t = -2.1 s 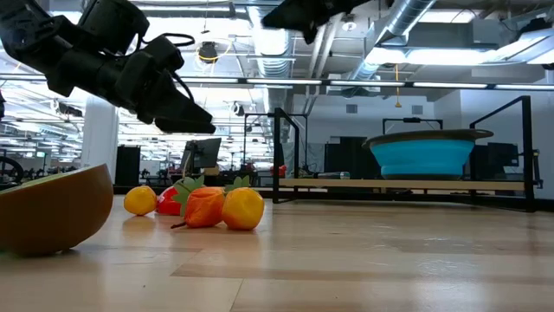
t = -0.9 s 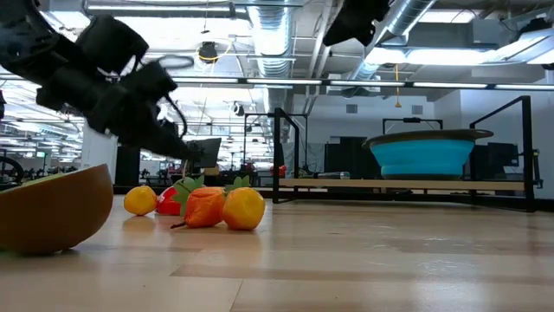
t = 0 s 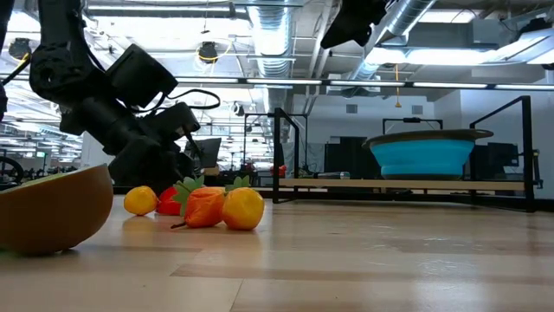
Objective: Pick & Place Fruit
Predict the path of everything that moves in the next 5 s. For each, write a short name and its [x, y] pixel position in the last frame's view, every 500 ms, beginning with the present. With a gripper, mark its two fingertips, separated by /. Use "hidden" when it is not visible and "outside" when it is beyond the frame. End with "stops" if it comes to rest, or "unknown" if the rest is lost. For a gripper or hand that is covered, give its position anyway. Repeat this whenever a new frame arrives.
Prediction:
green kiwi half: hidden hidden hidden hidden hidden [211, 42] [213, 49] [214, 53] [213, 53] [213, 54] [219, 57]
robot's left gripper: [208, 208]/[198, 211] [201, 214]/[192, 218] [199, 215]/[191, 219] [207, 206]/[202, 207] [231, 144]/[232, 131] [224, 50]/[222, 25] [226, 53]/[222, 27] [228, 62]/[224, 35] stops
robot's right gripper: [322, 46]/[322, 46] [322, 47]/[322, 47] [322, 47]/[322, 47] [322, 47]/[322, 47] [324, 55]/[324, 55] [302, 46]/[302, 46] [251, 33]/[248, 26] [208, 40]/[204, 28] [210, 48]/[206, 41] [211, 50]/[209, 46] [211, 49]/[209, 46]

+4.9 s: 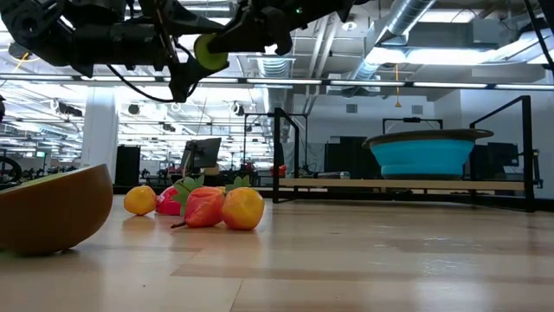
green kiwi half: [211, 51] [249, 81] [349, 107] [386, 131] hidden hidden hidden hidden hidden hidden hidden
robot's left gripper: [228, 64]/[224, 31] [222, 51]/[219, 20] [219, 44]/[215, 12] [219, 44]/[215, 13] [220, 50]/[215, 17] [217, 42]/[204, 5] [216, 37]/outside [217, 38]/[206, 2] [212, 29]/outside [180, 67]/[164, 47] [165, 57]/[154, 45]
robot's right gripper: [210, 47]/[208, 44] [246, 77]/[243, 74] [344, 105]/[343, 104] [387, 133]/[389, 131] [375, 124]/[375, 123] [324, 94]/[324, 95] [285, 62]/[283, 65] [251, 48]/[251, 48] [242, 47]/[242, 47] [235, 85]/[236, 86] [236, 159]/[244, 164]

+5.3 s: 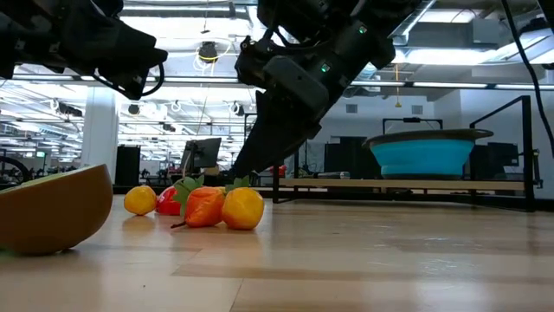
red strawberry with green leaves: [243, 197] [243, 197] [243, 197] [254, 186] [276, 134] [315, 84] [343, 101] [366, 119] hidden hidden hidden
robot's right gripper: [235, 174]/[241, 177] [235, 211]/[238, 209] [233, 205]/[236, 205] [235, 205]/[237, 204] [267, 139]/[269, 144] [302, 68]/[303, 77] [336, 103]/[338, 108] [360, 127]/[364, 129] [389, 125]/[394, 126] [396, 134]/[407, 134] [366, 108]/[371, 114]

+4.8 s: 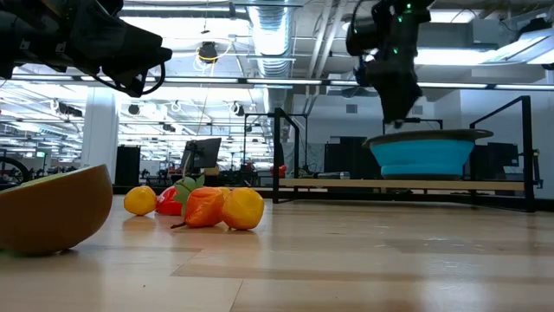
round orange: [243, 209] [243, 209] [243, 209] [243, 209] [243, 209] [243, 209] [240, 208] [247, 197] [267, 170] [287, 142] [310, 123]
robot's right gripper: [388, 125]/[397, 128] [329, 84]/[330, 90] [285, 42]/[286, 49] [284, 39]/[285, 45] [261, 41]/[263, 53] [248, 124]/[242, 133] [242, 219]/[231, 213] [234, 213]/[230, 211] [248, 214]/[244, 213] [260, 140]/[257, 144] [320, 134]/[316, 137]

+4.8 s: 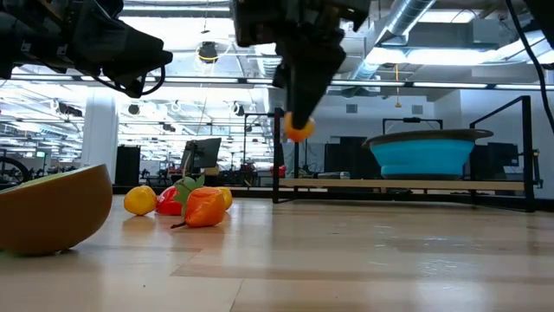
round orange: [299, 126] [327, 120] [355, 114] [377, 109] hidden hidden hidden hidden hidden hidden hidden
orange wedge: [220, 198] [220, 198] [220, 198] [220, 198] [220, 198] [220, 198] [220, 198] [220, 198] [220, 198] [222, 198] [232, 198]
robot's left gripper: [170, 58]/[162, 48] [170, 58]/[162, 50] [171, 63]/[164, 55] [172, 63]/[164, 55] [172, 63]/[164, 55] [168, 60]/[160, 52] [161, 56]/[152, 48] [164, 68]/[157, 60] [160, 78]/[153, 70] stops
robot's right gripper: [295, 128]/[292, 132] [349, 119]/[346, 122] [362, 101]/[362, 102] [380, 115]/[381, 116] [378, 114]/[383, 118] [371, 108]/[372, 110] [325, 86]/[325, 86] [252, 108]/[252, 108] [219, 138]/[222, 140] [184, 172]/[213, 185] [201, 176]/[217, 182]

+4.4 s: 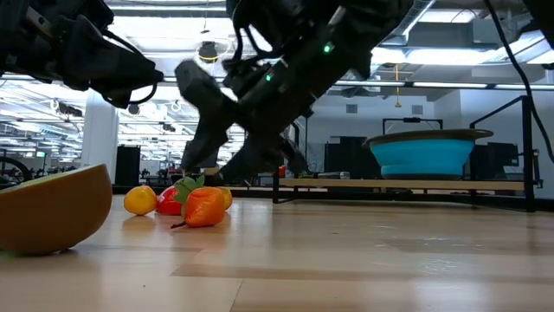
orange wedge: [220, 198] [230, 198] [240, 198] [248, 198] [248, 198] [248, 198] [256, 186] [298, 128] [349, 112] [407, 123] hidden
robot's right gripper: [188, 165]/[214, 178] [204, 181]/[223, 188] [210, 146]/[223, 152] [232, 179]/[258, 182] [238, 191]/[262, 192] [231, 206]/[252, 205] [238, 205]/[247, 205] [269, 154]/[275, 155] [345, 90]/[349, 92] [402, 129]/[406, 126] [412, 139]/[420, 131]

